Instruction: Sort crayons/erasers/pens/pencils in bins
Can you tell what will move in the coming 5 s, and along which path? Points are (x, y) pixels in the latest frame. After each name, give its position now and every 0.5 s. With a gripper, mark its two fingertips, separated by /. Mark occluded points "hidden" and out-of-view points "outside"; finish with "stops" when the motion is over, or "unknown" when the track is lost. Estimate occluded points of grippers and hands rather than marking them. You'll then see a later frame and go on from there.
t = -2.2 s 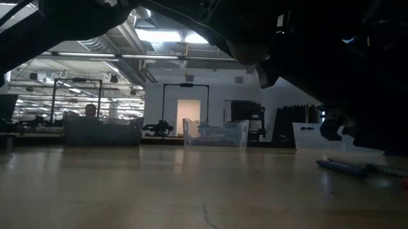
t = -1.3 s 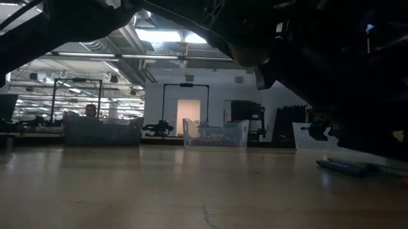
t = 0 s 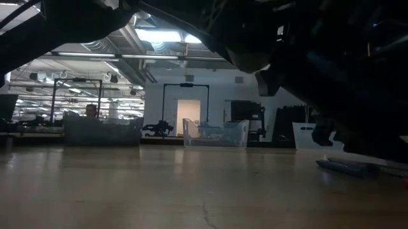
red pencil: hidden (376, 165) (375, 166) (374, 166) (374, 166) (372, 166) (367, 165) (356, 159) (329, 140) (288, 116) (258, 104)
dark blue crayon: (342, 168) (342, 168) (342, 168) (341, 168) (346, 169) (354, 170) (341, 169) (308, 168) (277, 169) (264, 169) (262, 169)
black crayon: (354, 165) (353, 165) (346, 165) (339, 165) (339, 165) (339, 165) (327, 164) (302, 164) (285, 165) (271, 166) (266, 166)
gray crayon: (384, 170) (383, 170) (377, 171) (372, 171) (371, 171) (370, 170) (371, 170) stops
robot's left gripper: outside (387, 155)/outside (374, 161)/(405, 169) (380, 132)/(388, 142) (397, 155)/(392, 168) (385, 173)/(381, 180) (376, 179)/(376, 180) (364, 165)/(364, 166) (317, 141)/(317, 141) (275, 117)/(275, 117) (252, 87)/(252, 87)

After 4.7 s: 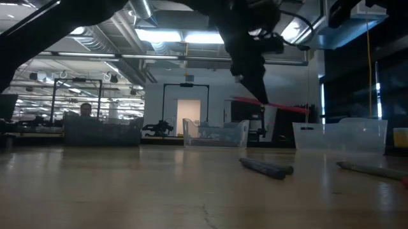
red pencil: (270, 105) (250, 103) (229, 101) (217, 109) (214, 127) (214, 141) stops
robot's left gripper: (265, 103)/(265, 103) (240, 83)/(240, 83) (217, 89)/(217, 89) (214, 117)/(214, 117) (214, 116)/(214, 117) (219, 105)/(219, 109) (240, 93)/(239, 95) (242, 93)/(241, 96) (239, 65)/(235, 65) (292, 77)/(285, 77) (307, 88)/(297, 88)

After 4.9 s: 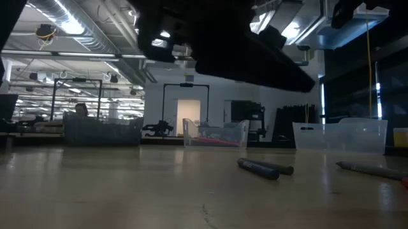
dark blue crayon: (258, 169) (258, 169) (258, 169) (258, 169) (258, 169) (258, 169) (258, 169) (244, 169) (230, 170) (233, 169) (238, 169)
black crayon: (266, 166) (266, 166) (266, 166) (266, 166) (266, 166) (266, 166) (266, 166) (266, 166) (265, 166) (275, 142) (284, 113)
robot's left gripper: (310, 86)/(299, 84) (301, 92)/(289, 93) (275, 79)/(265, 78) (258, 93)/(246, 93) (268, 85)/(257, 84) (302, 84)/(289, 81) (295, 149)/(289, 153) (274, 157)/(268, 160) (273, 172)/(266, 176) (280, 167)/(279, 168) (298, 100)/(298, 100)
robot's right gripper: outside outside outside outside outside outside outside outside outside outside (307, 2)/(307, 8)

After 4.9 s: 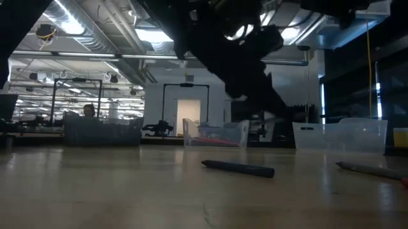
black crayon: (285, 118) (279, 92) (272, 67) (266, 42) (257, 34) (251, 29) (249, 30) (261, 40) (296, 76) hidden hidden
robot's left gripper: (292, 117)/(292, 117) (303, 81)/(303, 81) (284, 42)/(284, 42) (272, 33)/(272, 33) (256, 19)/(256, 18) (255, 16)/(255, 15) (255, 17)/(255, 15) (262, 49)/(261, 43) (262, 92)/(264, 89) (261, 105)/(264, 105) (262, 107)/(264, 108)
robot's right gripper: outside/(304, 4) (312, 14)/(312, 19) (308, 17)/(308, 23) outside/(297, 5) outside/(268, 13) (258, 3)/(258, 12) (254, 9)/(253, 14) (256, 14)/(256, 15) (293, 67)/(294, 67) (320, 106)/(322, 106) (327, 122)/(329, 122)

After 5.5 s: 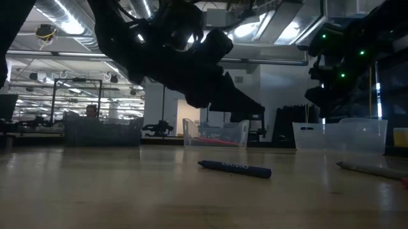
dark blue crayon: (235, 169) (235, 169) (235, 169) (235, 169) (235, 169) (235, 169) (235, 169) (235, 169) (235, 169) (227, 169) (204, 167)
robot's left gripper: (262, 110)/(263, 111) (263, 115)/(261, 117) (259, 128)/(254, 131) (246, 100)/(242, 106) (210, 97)/(199, 97) (230, 107)/(217, 109) (243, 142)/(228, 146) (232, 158)/(215, 164) (234, 157)/(218, 164) (228, 159)/(212, 165) (226, 170)/(211, 178)
robot's right gripper: (325, 120)/(331, 119) (298, 92)/(304, 92) (284, 50)/(285, 55) (280, 29)/(278, 38) (273, 20)/(270, 31) outside/(273, 14) outside/(267, 8) outside/(266, 4) outside/(266, 3) stops

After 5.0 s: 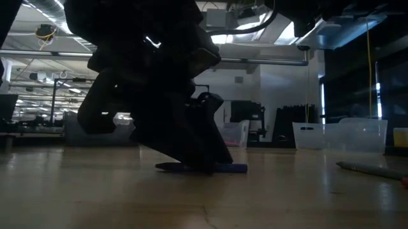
dark blue crayon: (202, 167) (203, 165) (207, 165) (213, 155) (219, 146) (226, 137) (232, 126) (234, 105) (226, 76) (236, 41) (244, 36)
robot's left gripper: (226, 170)/(211, 178) (224, 160)/(210, 169) (214, 169)/(206, 175) (212, 171)/(211, 172) (221, 159)/(221, 159) (231, 137)/(231, 137) (239, 127)/(239, 128) (240, 104)/(239, 104) (232, 74)/(232, 74) (238, 30)/(238, 30) (252, 32)/(252, 31)
robot's right gripper: outside/(267, 1) outside outside outside outside outside outside outside outside outside outside

